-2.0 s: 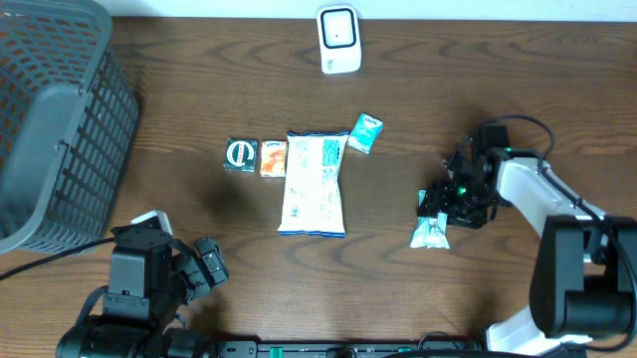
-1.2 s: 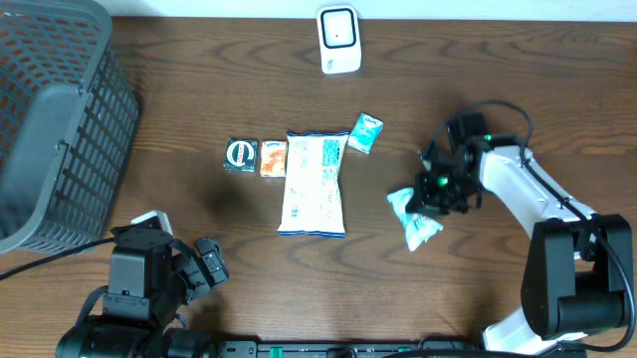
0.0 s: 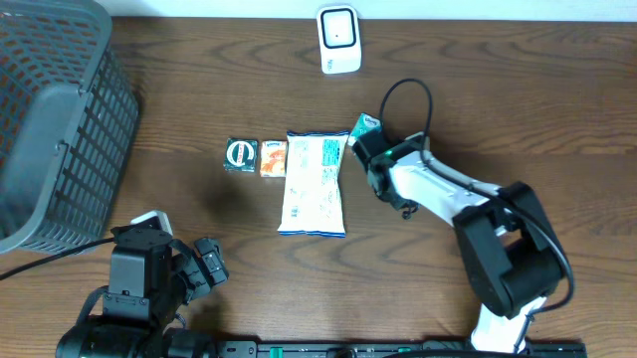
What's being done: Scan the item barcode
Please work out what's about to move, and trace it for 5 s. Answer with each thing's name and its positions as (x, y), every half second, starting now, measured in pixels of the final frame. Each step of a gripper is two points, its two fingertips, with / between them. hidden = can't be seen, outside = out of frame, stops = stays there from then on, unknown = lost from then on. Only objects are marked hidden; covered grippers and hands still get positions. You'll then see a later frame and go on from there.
robot's right gripper: (437, 187)/(444, 184) (379, 207)/(410, 192) (417, 183)/(433, 179) (432, 186)/(432, 186) (394, 217)/(394, 217) (358, 214)/(358, 214) (411, 189)/(411, 189) (439, 197)/(439, 197) (400, 209)/(400, 209) (384, 194)/(385, 194) (437, 180)/(443, 180)

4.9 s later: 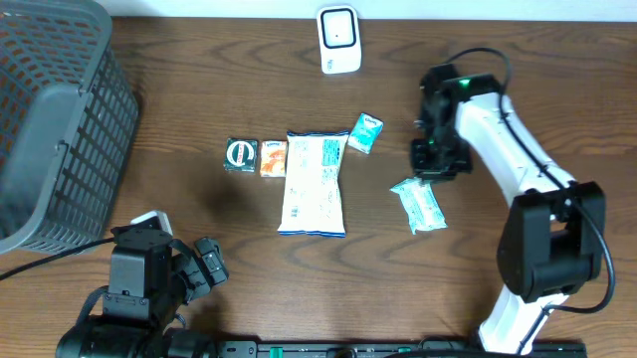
light teal wipes packet: (420, 203) (420, 203) (408, 203) (399, 193) (395, 191) (392, 190) stops
robot's right gripper: (425, 181)/(430, 182) (457, 191)/(460, 192) (425, 209)/(427, 210) (404, 205)/(407, 206) (425, 210)/(430, 210) (418, 198)/(422, 198) (405, 188)/(408, 188) (415, 184)/(416, 184) (393, 181)/(408, 182) (386, 180)/(393, 180) (386, 191)/(388, 191)

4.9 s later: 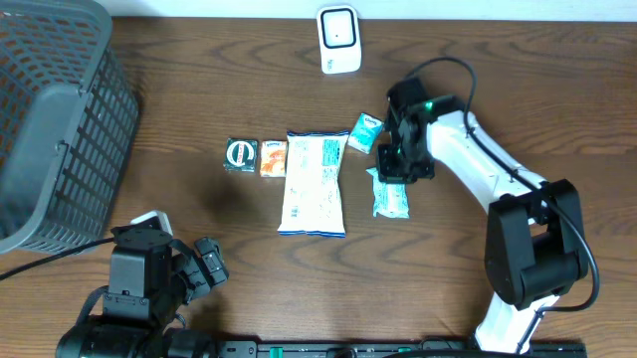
robot's right gripper: (387, 182)/(388, 182) (387, 202)/(392, 202) (393, 192)/(399, 192) (391, 202)/(399, 202) (401, 201)/(414, 201) (378, 210)/(387, 209) (374, 223)/(376, 223) (420, 212)/(423, 213) (417, 185)/(423, 187) (409, 209)/(417, 210) (407, 211)/(416, 211)

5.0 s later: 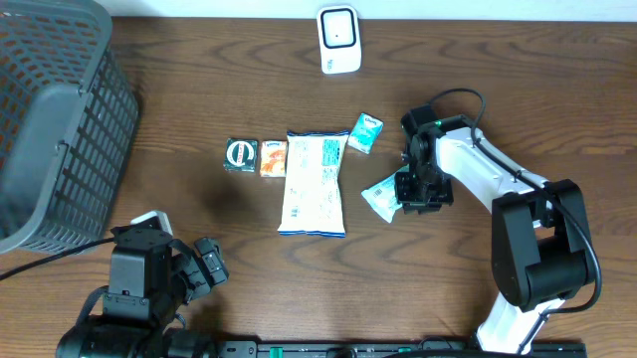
light teal wipes packet: (393, 191) (381, 186) (376, 186) (375, 187) (374, 188) (374, 184) (379, 161) (378, 149) (368, 150) (359, 148) (358, 152)
robot's right gripper: (407, 211)/(416, 211) (397, 179)/(410, 180) (391, 190)/(407, 192) (377, 167)/(408, 170) (367, 169)/(395, 174) (367, 182)/(367, 182) (373, 164)/(374, 164) (381, 137)/(381, 137) (366, 135)/(366, 135) (354, 138)/(354, 138) (354, 143)/(354, 143)

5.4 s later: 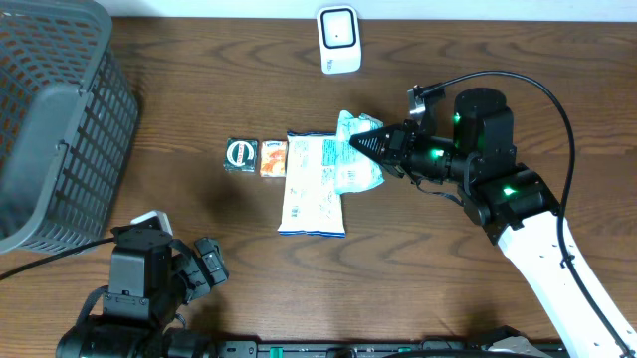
light teal wipes packet: (358, 152) (358, 152) (358, 152) hidden hidden hidden (449, 178) stops
robot's right gripper: (354, 143)/(354, 144) (354, 144)/(354, 144) (354, 144)/(354, 144) (359, 146)/(359, 146) (428, 148)/(428, 148) (448, 158)/(450, 158) (393, 184)/(411, 179) (407, 153)/(438, 152) (473, 144)/(518, 160) (474, 144)/(518, 157) (447, 161)/(480, 169)

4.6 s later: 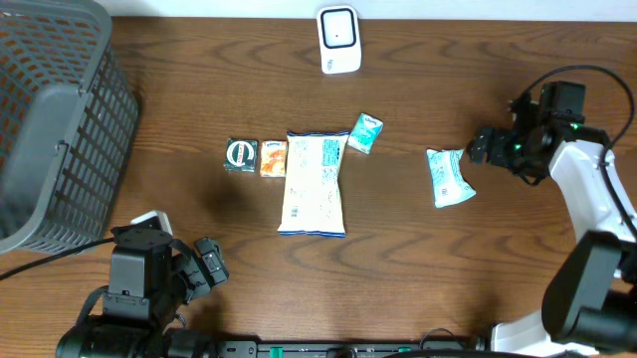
light teal wipes packet: (449, 178) (449, 178) (449, 178) (450, 178) (444, 175) hidden hidden (419, 179) (412, 182) stops
robot's right gripper: (468, 148)/(511, 159) (443, 162)/(475, 169) (441, 166)/(468, 172) (446, 174)/(449, 175) (442, 170)/(442, 170) (440, 162)/(440, 162) (433, 171)/(433, 171) (416, 183)/(431, 178) (359, 179)/(404, 167) (400, 152)/(448, 149) (410, 167)/(447, 172)

